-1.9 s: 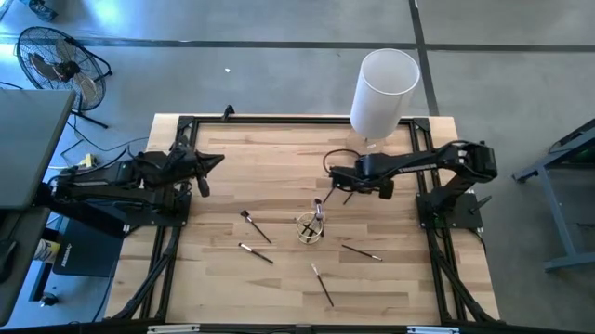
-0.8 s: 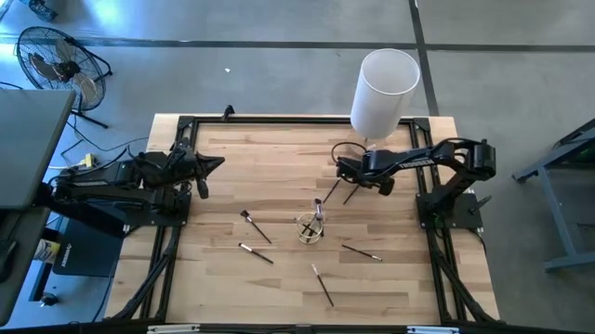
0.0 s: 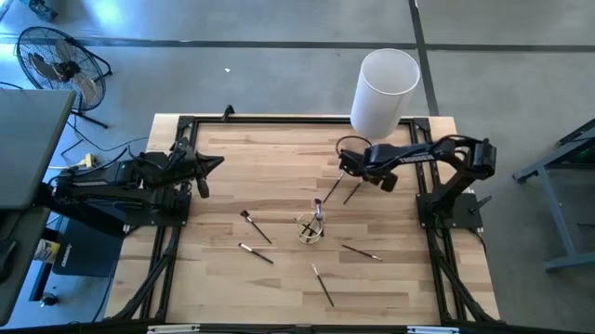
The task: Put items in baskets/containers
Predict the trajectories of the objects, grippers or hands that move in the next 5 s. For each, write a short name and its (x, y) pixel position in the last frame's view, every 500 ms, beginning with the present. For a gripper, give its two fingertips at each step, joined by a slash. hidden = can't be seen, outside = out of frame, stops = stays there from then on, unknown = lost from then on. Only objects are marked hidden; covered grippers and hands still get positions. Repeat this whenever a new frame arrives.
slim black makeup brush: (354, 191) (354, 191) (358, 191) (360, 196) hidden (318, 204) (307, 215) (308, 219) (314, 218) stops
robot's left gripper: (224, 158)/(224, 158) (224, 159)/(224, 159) (224, 158)/(224, 158) (224, 157)/(224, 157) (227, 162)/(227, 162) (238, 168)/(238, 168) (248, 179)/(248, 179) stops
robot's right gripper: (364, 173)/(370, 176) (363, 176)/(367, 178) (366, 178)/(366, 178) (361, 182)/(361, 182) (353, 176)/(353, 176) (331, 185)/(331, 185) (296, 211)/(296, 211) (304, 216)/(304, 216) (309, 213)/(309, 212) (309, 215)/(309, 208) (324, 195)/(325, 192)

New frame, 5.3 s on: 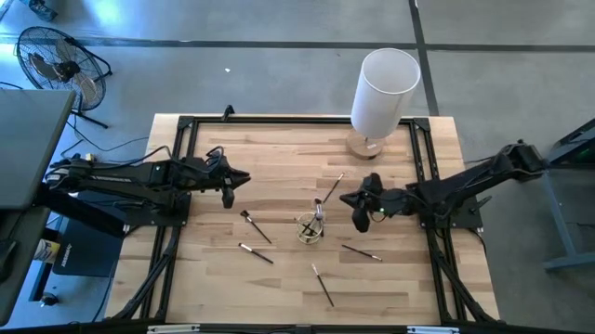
robot's left gripper: (250, 175)/(251, 178) (259, 173)/(262, 179) (255, 188)/(262, 188) (244, 209)/(252, 206) (243, 211)/(250, 207) (244, 218)/(251, 214) (244, 219)/(250, 216) (248, 217)/(250, 216) (272, 183)/(273, 183) (307, 170)/(308, 170) (329, 183)/(329, 183)
robot's right gripper: (340, 198)/(340, 198) (364, 209)/(364, 209) (371, 211)/(371, 211) (372, 212)/(372, 212) (369, 212)/(369, 212) stops

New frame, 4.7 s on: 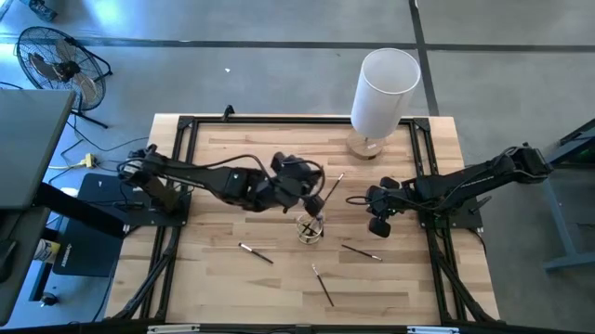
robot's left gripper: (320, 172)/(321, 173) (329, 192)/(329, 192) (317, 203)/(318, 203) (318, 208)/(320, 212) (318, 210)/(320, 214) (318, 212)/(319, 216) (318, 218)/(318, 226) (320, 205)/(324, 220) (312, 181)/(322, 194) (315, 209)/(317, 210) (272, 212)/(272, 212)

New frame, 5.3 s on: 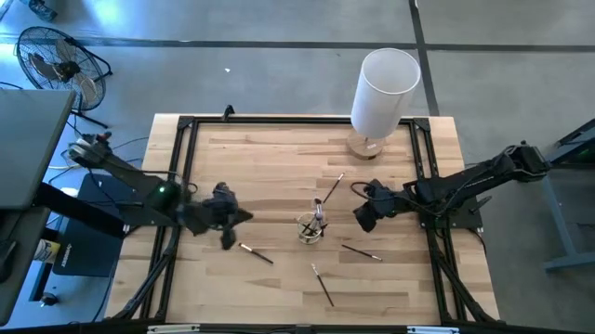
thin fine-tipped makeup brush: (362, 252) (362, 252) (362, 252) (362, 252) (362, 252) (362, 252) (365, 250) (370, 247) (374, 244) (378, 238) (379, 232)
robot's left gripper: (254, 215)/(254, 215) (251, 223)/(251, 223) (252, 226)/(252, 226) (256, 220)/(256, 220) (256, 220)/(256, 220) (256, 219)/(256, 219) (256, 219)/(256, 219) (256, 219)/(256, 219) (263, 206)/(264, 216) (283, 205)/(283, 219) (305, 199)/(306, 213)
robot's right gripper: (354, 212)/(354, 212) (368, 233)/(368, 233) (386, 256)/(388, 253) (387, 261)/(389, 253) (384, 262)/(385, 255) (383, 264)/(384, 258) (382, 262)/(382, 262) (388, 263)/(388, 263) (392, 254)/(392, 254) (389, 235)/(389, 235) (388, 225)/(388, 225)

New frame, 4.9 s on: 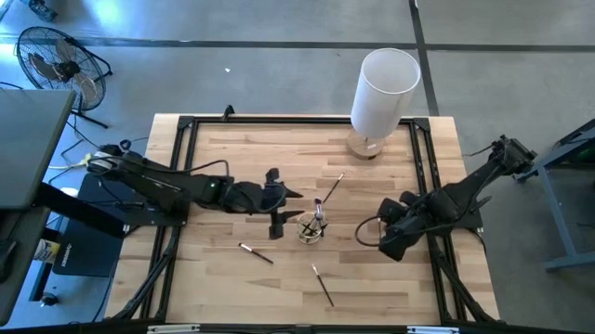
thin fine-tipped makeup brush: (380, 232) (374, 231) (368, 231) (367, 231) (368, 231) (369, 231) (368, 231) (372, 232) (362, 228) (344, 222) (319, 212)
robot's left gripper: (303, 197)/(304, 212) (301, 196)/(304, 210) (291, 197)/(293, 210) (267, 188)/(270, 200) (263, 192)/(264, 204) stops
robot's right gripper: (386, 228)/(386, 228) (391, 221)/(393, 221) (359, 208)/(362, 208) (352, 201)/(352, 201) (369, 205)/(374, 203) (364, 209)/(370, 207) (367, 210)/(370, 209) (365, 214)/(365, 214) (356, 218)/(356, 218) (338, 206)/(338, 206) (322, 203)/(322, 203)

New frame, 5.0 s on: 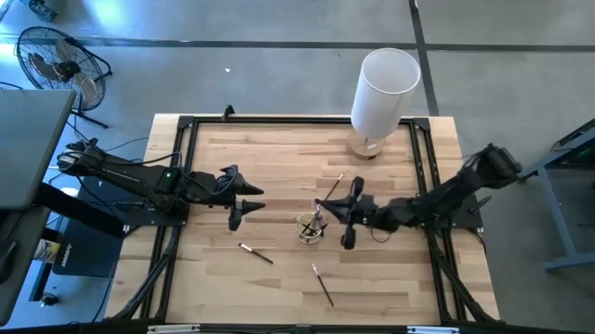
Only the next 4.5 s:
thin fine-tipped makeup brush: (319, 212) (313, 220) (308, 223) stops
robot's left gripper: (264, 193)/(266, 205) (264, 193)/(266, 205) (264, 192)/(266, 204) (267, 191)/(270, 202) (266, 186)/(276, 188) (249, 227)/(260, 222) (254, 239)/(265, 234) (240, 247)/(251, 240) stops
robot's right gripper: (322, 203)/(322, 203) (308, 216)/(308, 216) (304, 225)/(304, 220) (332, 197)/(335, 191) (372, 193)/(373, 191) (373, 196)/(373, 196) stops

